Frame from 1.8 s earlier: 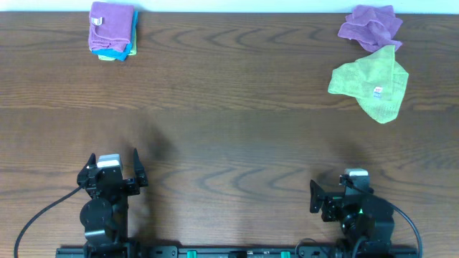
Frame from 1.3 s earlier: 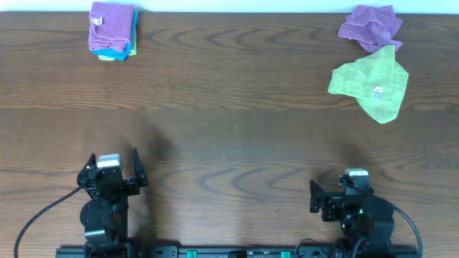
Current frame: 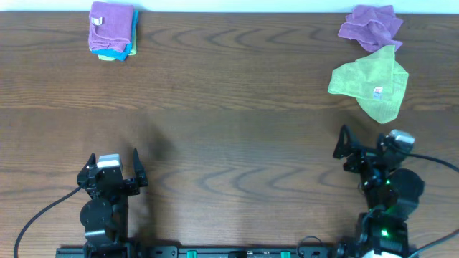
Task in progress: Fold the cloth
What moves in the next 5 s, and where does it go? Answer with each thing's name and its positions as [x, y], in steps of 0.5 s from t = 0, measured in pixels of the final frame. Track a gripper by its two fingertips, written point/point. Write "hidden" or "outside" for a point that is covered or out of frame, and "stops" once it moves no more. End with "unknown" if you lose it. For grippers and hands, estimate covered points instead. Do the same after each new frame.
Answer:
green cloth: [374, 82] [374, 82] [374, 82] [374, 82] [373, 82] [373, 82] [357, 76] [321, 84] [279, 105] [253, 117] [253, 117]
right gripper: [344, 125]/[382, 134] [357, 112]/[389, 115] [371, 99]/[397, 97] [378, 95]/[396, 91] [382, 93]/[391, 89] [388, 83]/[392, 80] [345, 50]/[348, 47] [319, 42]/[324, 32] [326, 55]/[333, 33] [302, 74]/[314, 51] [246, 96]/[264, 85]

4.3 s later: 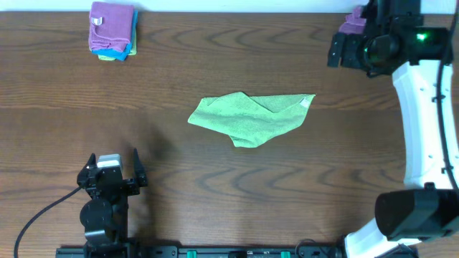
green cloth: [253, 117] [253, 117] [253, 117] [253, 117] [253, 117] [253, 117] [253, 117] [253, 114] [258, 103] [274, 98] [284, 95]
right gripper: [330, 63]/[339, 34] [259, 90]/[277, 76] [240, 102]/[255, 94] [242, 102]/[250, 97] [240, 100]/[249, 95] [242, 99]/[249, 95] [242, 100]/[248, 97] [246, 93]/[250, 90] [264, 69]/[269, 66] [288, 76]/[301, 72] [299, 80]/[316, 75]

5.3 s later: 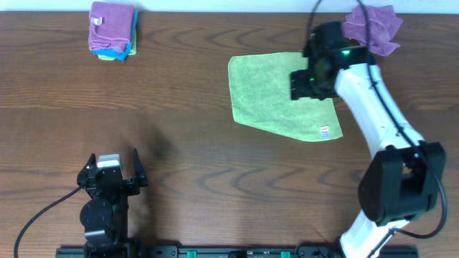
right gripper: [293, 79]/[311, 75] [256, 95]/[274, 87] [231, 108]/[247, 98] [222, 117]/[236, 107] [229, 118]/[235, 114] [232, 112]/[236, 109] [230, 110]/[235, 106] [226, 113]/[233, 107] [227, 121]/[235, 115] [241, 119]/[247, 114] [252, 108]/[256, 105]

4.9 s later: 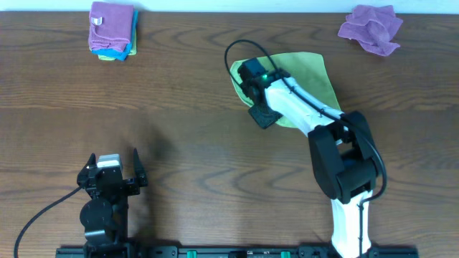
green cloth: [288, 92] [291, 90] [284, 95] [273, 101] [267, 105] [260, 109] [259, 111] [269, 105] [290, 96] [305, 93] [303, 93]
right gripper: [253, 113]/[257, 110] [246, 94]/[251, 91] [239, 93]/[243, 90] [234, 102]/[239, 99] [234, 109]/[239, 106] [233, 116]/[239, 112] [228, 121]/[233, 117] [233, 115]/[237, 112] [252, 101]/[257, 98] [271, 95]/[276, 92] [265, 101]/[272, 97]

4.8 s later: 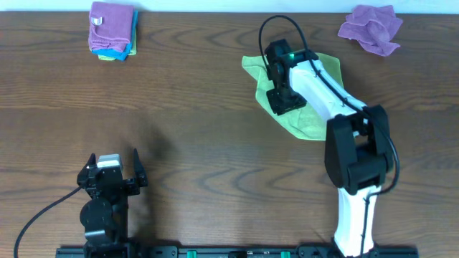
green cloth: [303, 93] [302, 93] [302, 92] [302, 92] [302, 92] [302, 92] [291, 103] [281, 113] [277, 117] stops
right gripper: [271, 97]/[279, 94] [251, 108]/[259, 103] [251, 114]/[258, 110] [255, 111]/[261, 108] [256, 112]/[260, 108] [255, 113]/[260, 110] [257, 105]/[261, 101] [258, 97]/[263, 93] [257, 94]/[264, 90] [249, 105]/[256, 101] [249, 107]/[254, 102]

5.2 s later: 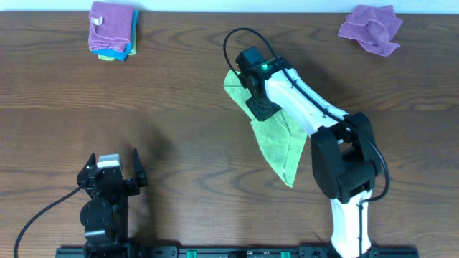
green cloth: [277, 118] [272, 119] [267, 121] [262, 122] [258, 124] stops
right gripper: [250, 105]/[255, 102] [224, 114]/[229, 110] [217, 119]/[223, 115] [239, 119]/[248, 113] [262, 118]/[273, 111] [273, 147]/[283, 142] [278, 176]/[287, 172] [275, 175]/[283, 171] [273, 174]/[285, 170] [267, 173]/[287, 167] [263, 172]/[288, 166]

